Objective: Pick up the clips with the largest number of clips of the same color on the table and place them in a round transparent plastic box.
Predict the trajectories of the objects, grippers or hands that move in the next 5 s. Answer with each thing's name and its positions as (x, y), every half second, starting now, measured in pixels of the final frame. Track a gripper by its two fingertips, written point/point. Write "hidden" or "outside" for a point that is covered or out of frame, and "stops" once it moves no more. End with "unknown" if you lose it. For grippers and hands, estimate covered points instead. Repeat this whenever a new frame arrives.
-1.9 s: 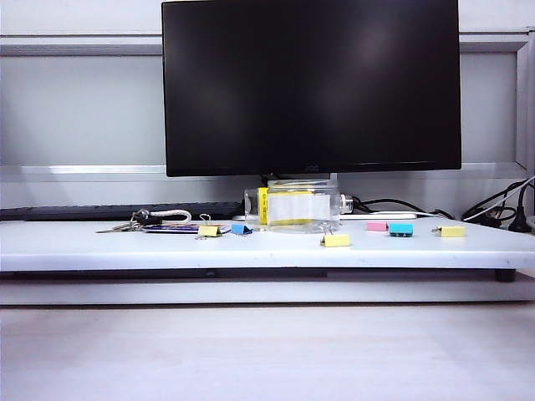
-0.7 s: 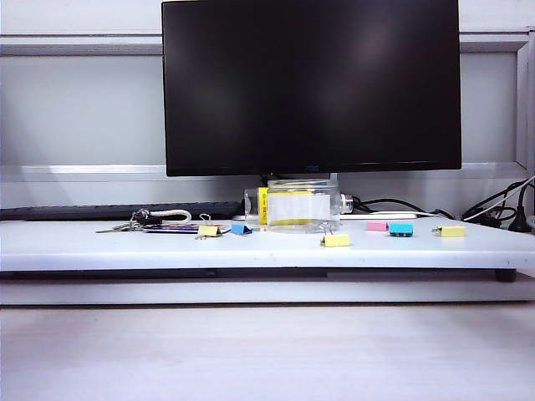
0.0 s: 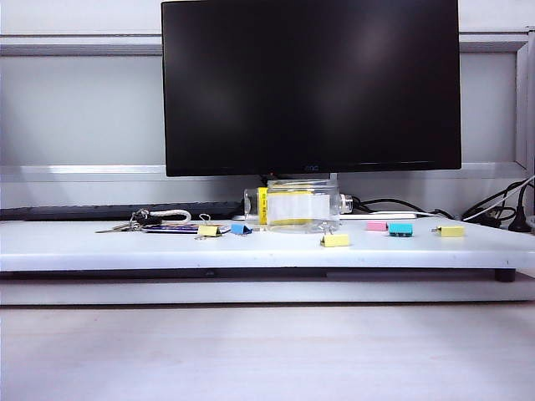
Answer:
yellow binder clip: (335, 239) (335, 239) (335, 239) (335, 239) (335, 239) (335, 239) (335, 239) (333, 236) (350, 233) (360, 233) (360, 233)
robot's left gripper: outside outside outside (42, 114)/(61, 65) (144, 145)/(183, 132) (180, 90)/(219, 60) stops
robot's right gripper: outside (432, 80)/(440, 88) (330, 136)/(339, 143) (312, 168)/(328, 177) (318, 191)/(342, 202) (317, 220)/(346, 230) (313, 222)/(338, 232) (310, 233)/(327, 240) (316, 236)/(318, 237) (308, 209)/(321, 214) (361, 178)/(383, 182)

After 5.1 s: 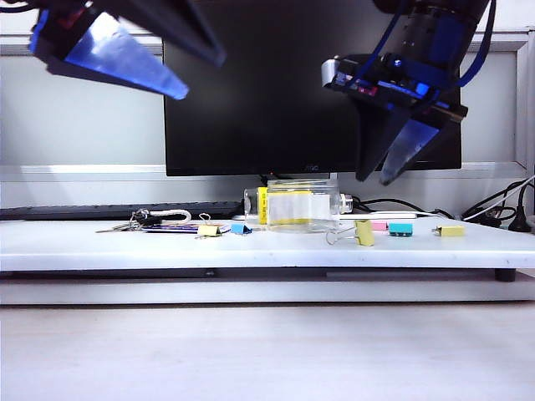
yellow binder clip: (360, 233) (360, 233) (360, 233) (358, 233) (353, 234) (350, 233) (340, 234) stops
robot's left gripper: (185, 90)/(222, 58) (194, 86)/(229, 47) (193, 87)/(229, 47) (193, 87)/(229, 48) (191, 91)/(226, 52) (190, 92)/(226, 54) (190, 92)/(226, 54) (187, 100)/(221, 60) (187, 101)/(221, 61) (187, 102)/(221, 62) (184, 106)/(219, 66)
robot's right gripper: (361, 181)/(383, 184) (351, 205)/(376, 206) (357, 227)/(381, 224) (359, 238)/(373, 235) (354, 246)/(365, 244) (351, 240)/(360, 239) (337, 217)/(351, 216) (330, 220)/(353, 219) (304, 219)/(326, 208) (312, 233)/(328, 221) (317, 236)/(324, 231)

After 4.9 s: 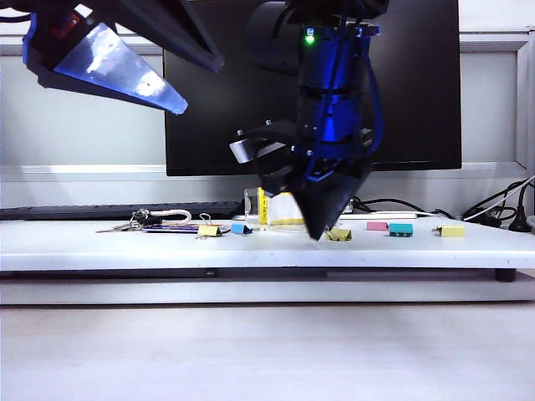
yellow binder clip: (338, 234) (330, 232) (325, 223) (312, 188) (297, 137) (300, 159) (295, 203) (298, 220) stops
robot's left gripper: (184, 106)/(219, 66) (184, 106)/(218, 66) (184, 107)/(218, 67) (177, 111)/(212, 77) (187, 67)/(225, 43) (188, 64)/(226, 41) (184, 75)/(221, 53) (194, 74)/(229, 45) (204, 69)/(238, 31) (201, 78)/(236, 36) (214, 60)/(248, 9)
robot's right gripper: (315, 239)/(327, 230) (316, 226)/(318, 225) (319, 219)/(321, 217) (312, 180)/(313, 179) (295, 119)/(297, 119) (292, 147)/(294, 147) (286, 166)/(296, 167) (318, 120)/(328, 121) (397, 166)/(416, 168) (424, 192)/(454, 192) (433, 224)/(466, 223)

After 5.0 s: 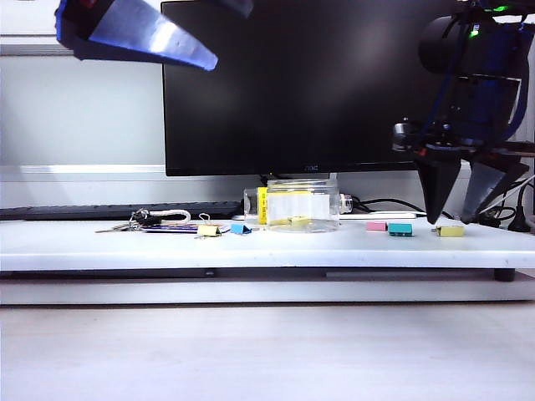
yellow binder clip: (451, 231) (451, 231) (451, 231) (451, 231) (451, 231) (451, 231) (453, 231) (445, 223) (387, 163) (318, 136) (310, 172)
robot's left gripper: (215, 60)/(248, 9) (215, 60)/(248, 8) (215, 60)/(248, 8) (215, 60)/(248, 9) (215, 60)/(248, 9) (215, 60)/(248, 9) (215, 60)/(248, 9) (215, 60)/(248, 9) (200, 70)/(236, 33) (165, 83)/(204, 69) (152, 93)/(192, 83)
robot's right gripper: (433, 223)/(465, 223) (434, 219)/(466, 217) (430, 217)/(463, 216) (429, 218)/(461, 218) (430, 227)/(463, 226) (431, 234)/(463, 232) (436, 234)/(456, 233) (430, 231)/(451, 231) (375, 160)/(393, 165) (305, 133)/(321, 139) (297, 170)/(312, 175)

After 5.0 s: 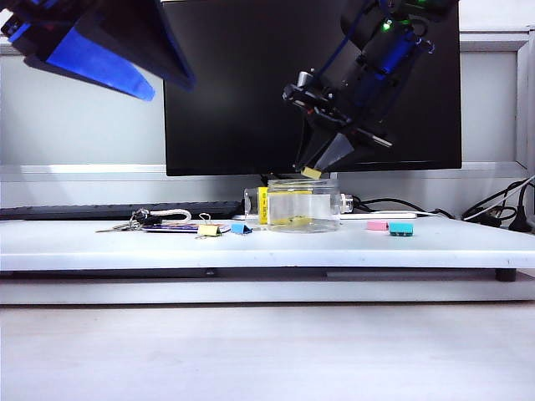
yellow binder clip: (310, 173) (302, 220) (298, 224) stops
robot's left gripper: (152, 94)/(192, 84) (106, 105)/(147, 103) (134, 119)/(180, 114) (151, 154)/(188, 141) (178, 193)/(228, 182) (189, 196)/(242, 200) (187, 205)/(240, 208) (181, 207)/(233, 206) (186, 222)/(237, 222) (192, 223)/(242, 222) (197, 228)/(247, 227)
robot's right gripper: (296, 169)/(312, 175) (291, 165)/(310, 173) (285, 96)/(301, 106) (313, 101)/(329, 111) (312, 101)/(327, 112) (311, 102)/(327, 112) (307, 98)/(323, 110) stops

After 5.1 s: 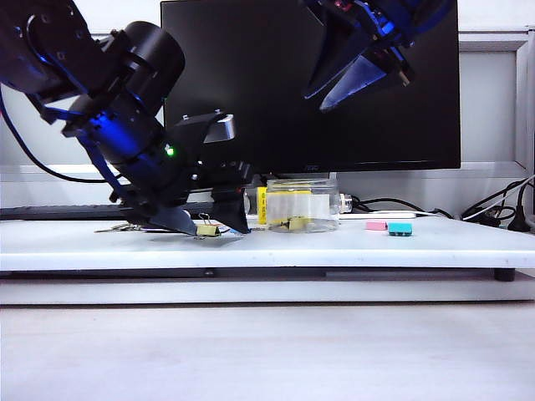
yellow binder clip: (209, 230) (215, 230) (218, 231) (221, 231) (222, 231) (226, 231) stops
robot's left gripper: (199, 232)/(248, 231) (211, 233)/(242, 232) (216, 234)/(237, 233) (213, 211)/(235, 210) (219, 216)/(245, 215) (222, 229)/(248, 229) (226, 231)/(240, 232) (220, 211)/(230, 211) (222, 199)/(245, 188) (208, 196)/(230, 178) (206, 198)/(227, 179)
robot's right gripper: (306, 96)/(322, 110) (305, 96)/(322, 110) (306, 96)/(321, 109) (306, 96)/(321, 109) (306, 96)/(321, 109) (306, 96)/(321, 109) (307, 97)/(321, 110) (342, 124)/(358, 129) (352, 176)/(368, 180) (342, 176)/(359, 182) (340, 148)/(356, 155)

